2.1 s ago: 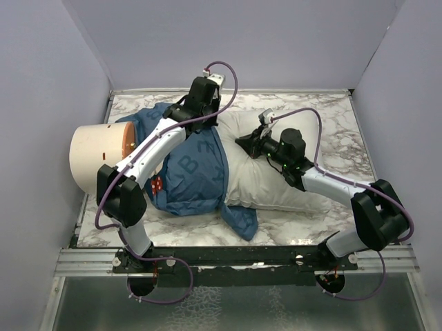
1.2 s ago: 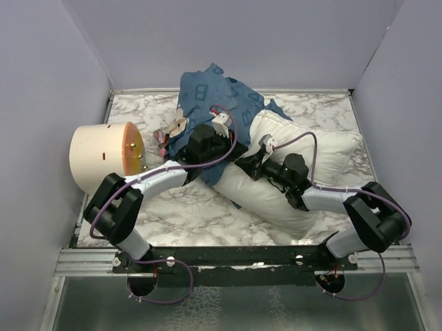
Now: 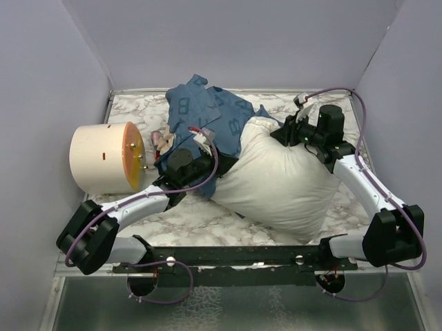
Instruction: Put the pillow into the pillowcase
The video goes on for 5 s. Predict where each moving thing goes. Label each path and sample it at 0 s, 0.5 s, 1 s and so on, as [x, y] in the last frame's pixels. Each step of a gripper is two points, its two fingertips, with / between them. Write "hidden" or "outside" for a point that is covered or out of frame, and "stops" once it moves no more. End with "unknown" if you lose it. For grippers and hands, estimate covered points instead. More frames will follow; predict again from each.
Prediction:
white pillow: [257, 169] [254, 170] [253, 170] [253, 170] [257, 135] [256, 121] [248, 134] [247, 132] [244, 131] [245, 145] [247, 150]
blue lettered pillowcase: [206, 130] [199, 140] [198, 142] [198, 142] [208, 106] [210, 95] [202, 119] [199, 119] [195, 119] [199, 131] [204, 139]
robot's left gripper: [239, 160]/[239, 160] [228, 123]/[240, 128] [245, 100]/[260, 111] [255, 111]/[255, 112] [283, 88]/[283, 88] [285, 99]/[285, 99] [247, 109]/[247, 109] [246, 114]/[246, 114] [269, 95]/[269, 95] [250, 164]/[250, 164] [236, 162]/[247, 171]
robot's right gripper: [271, 134]/[274, 132] [271, 139]/[272, 138] [271, 139]/[272, 138] [271, 140]/[272, 139] [270, 115]/[272, 114] [255, 117]/[256, 116] [263, 137]/[279, 121] [260, 145]/[273, 135] [253, 113]/[253, 113] [252, 169]/[256, 163] [268, 135]/[282, 121]

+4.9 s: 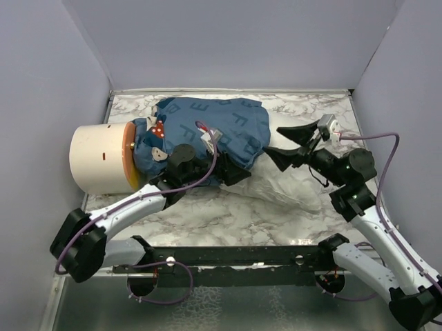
white pillow: [247, 150] [247, 150] [247, 150] [249, 146] [252, 137] [254, 142] [247, 154] [245, 155] [244, 156] stops
blue lettered pillowcase: [202, 139] [209, 143] [209, 143] [211, 141] [215, 138] [212, 144] [207, 150] [207, 150] [208, 151] stops
robot's left gripper: [242, 166]/[250, 172] [226, 118]/[244, 127] [254, 102]/[274, 113] [256, 111]/[257, 111] [288, 93]/[288, 93] [277, 145]/[277, 145] [261, 180]/[261, 180] [260, 180]/[260, 180] [252, 173]/[259, 179] [241, 103]/[262, 109] [254, 119]/[271, 132]
robot's right gripper: [264, 144]/[277, 127] [277, 130]/[291, 126] [280, 141]/[290, 140] [279, 142]/[282, 141] [275, 118]/[276, 117] [270, 154]/[272, 153] [273, 149]/[288, 132] [275, 125]/[296, 119] [279, 137]/[280, 137] [277, 139]/[277, 139] [276, 141]/[277, 140]

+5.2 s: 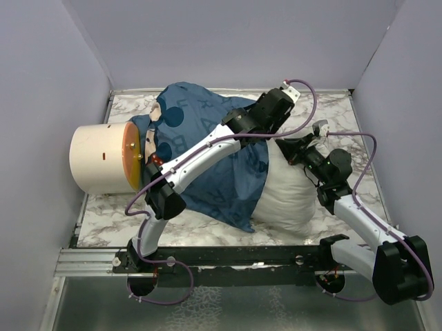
white pillow: [243, 159] [248, 145] [245, 135] [233, 134] [233, 140] [233, 145] [233, 146] [233, 146] [231, 149] [230, 155] [234, 157]
blue lettered pillowcase: [209, 154] [210, 144] [202, 137] [185, 135] [185, 139] [184, 142] [184, 142] [184, 142] [185, 150] [186, 160] [186, 160]
robot's left gripper: [255, 117]/[266, 125] [277, 104]/[277, 104] [280, 106]/[280, 106] [253, 185]/[253, 185] [253, 185]/[253, 185] [231, 167]/[243, 174] [216, 143]/[232, 145] [216, 156]/[216, 156] [261, 146]/[261, 146] [247, 182]/[247, 182] [244, 187]/[245, 187]
robot's right gripper: [276, 140]/[277, 140] [273, 130]/[274, 129] [274, 113]/[275, 112] [265, 181]/[269, 171] [265, 134]/[278, 122] [255, 158]/[256, 157] [254, 157]/[255, 157] [254, 158]/[254, 157] [235, 145]/[236, 145] [245, 170]/[254, 162] [234, 135]/[253, 119]

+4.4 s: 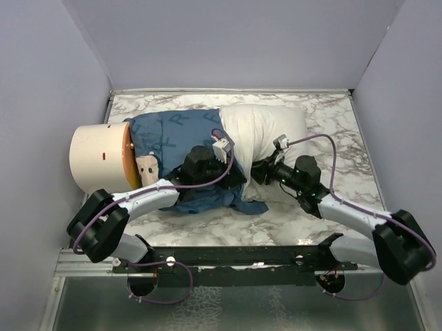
white pillow: [229, 155] [233, 156] [235, 158] [235, 161] [235, 159] [236, 152] [273, 124] [271, 134] [268, 140] [264, 141] [251, 138]
blue lettered pillowcase: [186, 160] [186, 160] [186, 161] [187, 166] [187, 164] [188, 153] [218, 92] [216, 108] [215, 118] [216, 118] [205, 124]
robot's left gripper: [247, 180]/[247, 180] [245, 187]/[245, 187] [238, 188]/[240, 191] [217, 119]/[233, 123] [219, 124]/[222, 125] [232, 107]/[233, 107] [269, 101]/[270, 101] [250, 153]/[250, 153] [254, 155]/[254, 155] [255, 149]/[255, 149] [262, 154]/[262, 154]
robot's right gripper: [244, 168]/[250, 164] [236, 134]/[254, 115] [239, 146]/[240, 145] [240, 151]/[241, 150] [241, 152]/[242, 152] [240, 144]/[241, 144] [255, 125]/[256, 124] [242, 171]/[246, 165] [260, 119]/[284, 101] [264, 143]/[266, 142] [244, 131]/[245, 130]

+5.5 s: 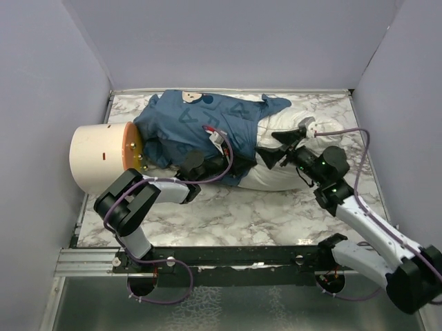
white pillow: [252, 141] [253, 138] [253, 134] [252, 128] [252, 132] [257, 134] [260, 133] [260, 133] [256, 133] [243, 134] [238, 134]
blue lettered pillowcase: [200, 134] [199, 129] [199, 123] [194, 114] [203, 109] [215, 108] [218, 108] [218, 108] [212, 112] [197, 123] [190, 128]
robot's left gripper: [255, 161]/[255, 161] [257, 153]/[257, 153] [260, 146]/[260, 146] [272, 94]/[272, 94] [271, 116]/[276, 118] [220, 119]/[239, 131] [209, 168]/[225, 170] [225, 162]/[233, 160] [228, 163]/[229, 163] [237, 180]/[238, 180] [234, 180]/[234, 180]
robot's right gripper: [257, 145]/[272, 132] [288, 136]/[314, 130] [290, 152]/[314, 154] [274, 121]/[276, 121] [271, 149]/[280, 148] [267, 151]/[286, 136] [256, 152]/[273, 137] [230, 147]/[249, 130] [247, 134]/[248, 133] [230, 132]/[233, 130] [249, 143]/[269, 126]

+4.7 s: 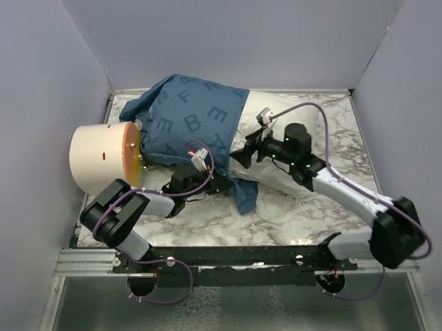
white pillow: [238, 134] [235, 134] [229, 136] [233, 138] [242, 137] [243, 137] [243, 137] [252, 132] [261, 127] [267, 122] [271, 119]
blue lettered pillowcase: [190, 129] [188, 128] [185, 128] [188, 133] [200, 139] [203, 141] [203, 141] [209, 144] [219, 152] [233, 170] [243, 186]
robot's left gripper: [235, 184]/[235, 184] [232, 180]/[232, 180] [239, 176]/[239, 176] [248, 182]/[248, 182] [263, 190]/[269, 193] [222, 126]/[240, 139] [245, 87]/[263, 100] [265, 104]/[265, 104] [262, 75]/[262, 75] [240, 83]/[240, 83] [221, 112]/[229, 121]
robot's right gripper: [231, 152]/[246, 137] [254, 163]/[271, 153] [230, 145]/[231, 145] [251, 163]/[264, 149] [276, 162]/[290, 161] [278, 168]/[287, 170] [282, 166]/[286, 179] [289, 151]/[292, 169] [297, 118]/[298, 118] [305, 61]/[306, 61] [297, 128]/[298, 127]

